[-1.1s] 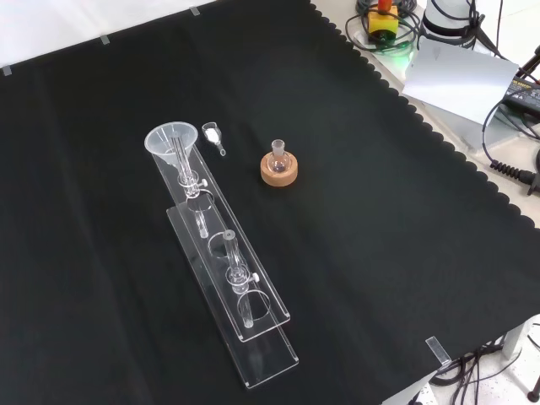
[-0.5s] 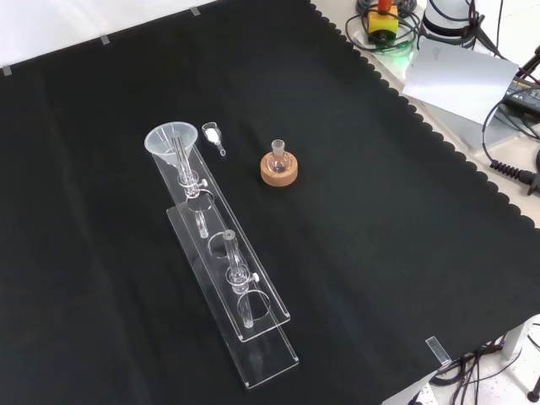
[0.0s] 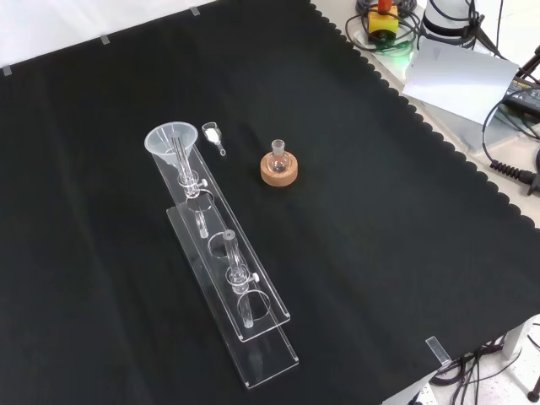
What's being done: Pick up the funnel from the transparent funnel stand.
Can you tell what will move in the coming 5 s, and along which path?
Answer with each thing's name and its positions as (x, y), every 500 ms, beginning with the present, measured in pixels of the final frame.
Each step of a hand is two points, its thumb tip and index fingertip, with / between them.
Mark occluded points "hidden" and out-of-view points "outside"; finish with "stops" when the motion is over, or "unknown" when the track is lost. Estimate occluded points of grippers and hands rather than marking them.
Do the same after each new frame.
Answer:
white five-fingered robot hand: outside outside outside (215, 42)/(148, 36) (214, 78)/(139, 75) (216, 104)/(138, 104) (216, 119)/(135, 121) (211, 130)/(129, 131) (211, 135)/(128, 139) (212, 140)/(127, 146) (211, 146)/(128, 153)

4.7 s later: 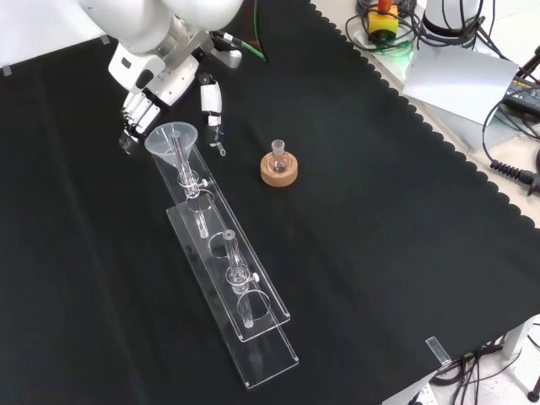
translucent plastic funnel: (173, 146) (173, 146) (173, 146) (171, 145) (171, 145) (172, 145) (172, 145) (176, 143) (181, 135) (181, 116) (187, 89)
white five-fingered robot hand: (213, 144)/(128, 151) (210, 147)/(127, 154) (207, 149)/(128, 158) (202, 144)/(135, 154) (206, 141)/(128, 148) (211, 143)/(119, 154) (214, 145)/(124, 164) (217, 146)/(136, 165) (213, 140)/(144, 155) (211, 125)/(144, 133) (218, 102)/(147, 105)

